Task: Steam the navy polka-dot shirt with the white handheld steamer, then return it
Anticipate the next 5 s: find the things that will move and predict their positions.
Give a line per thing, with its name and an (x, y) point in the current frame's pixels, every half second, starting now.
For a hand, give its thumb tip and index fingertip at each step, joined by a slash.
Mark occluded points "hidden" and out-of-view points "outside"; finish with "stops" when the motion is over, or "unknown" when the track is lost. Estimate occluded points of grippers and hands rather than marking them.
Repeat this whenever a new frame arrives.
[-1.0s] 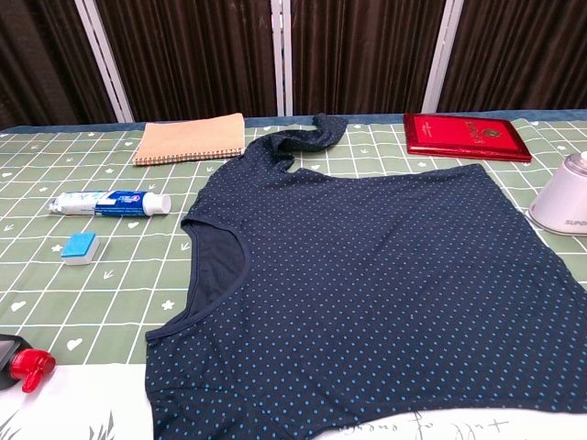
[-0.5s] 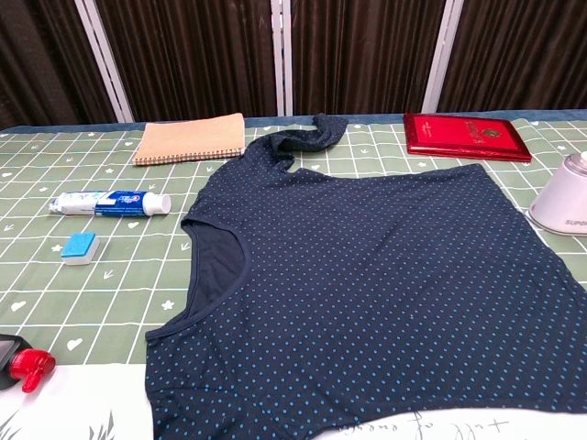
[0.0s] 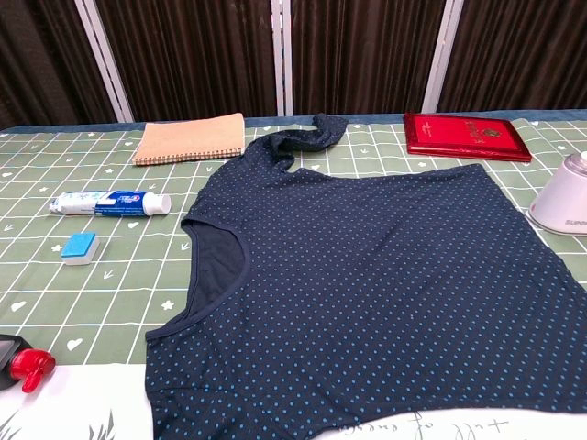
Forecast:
white handheld steamer: (585, 195) (585, 195) (585, 195) (585, 192) (574, 165) (485, 161) (378, 223) (358, 267) (406, 264) (471, 261) (442, 277)
five-fingered robot hand: outside outside outside outside outside (522, 158)/(496, 123) (407, 211)/(376, 179) (387, 252)/(356, 223) (436, 254)/(406, 224) (502, 251)/(468, 219) (477, 265)/(440, 233)

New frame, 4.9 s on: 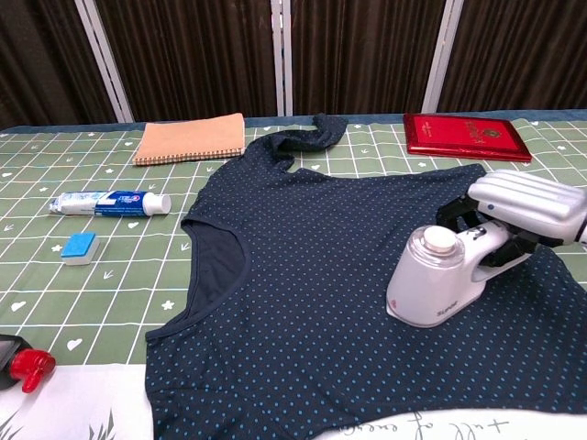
white handheld steamer: (448, 274) (419, 287) (462, 269) (494, 261) (456, 294) (450, 311) (526, 284) (551, 216) (569, 170) (576, 175) (572, 193)
five-fingered robot hand: (482, 263)/(446, 231) (456, 274)/(418, 243) (495, 257)/(460, 227) (526, 252)/(490, 220) (496, 281)/(454, 249) (496, 294)/(451, 262) (569, 278)/(527, 239) (585, 213)/(562, 175) outside (585, 183)/(572, 123) (585, 187)/(573, 136)

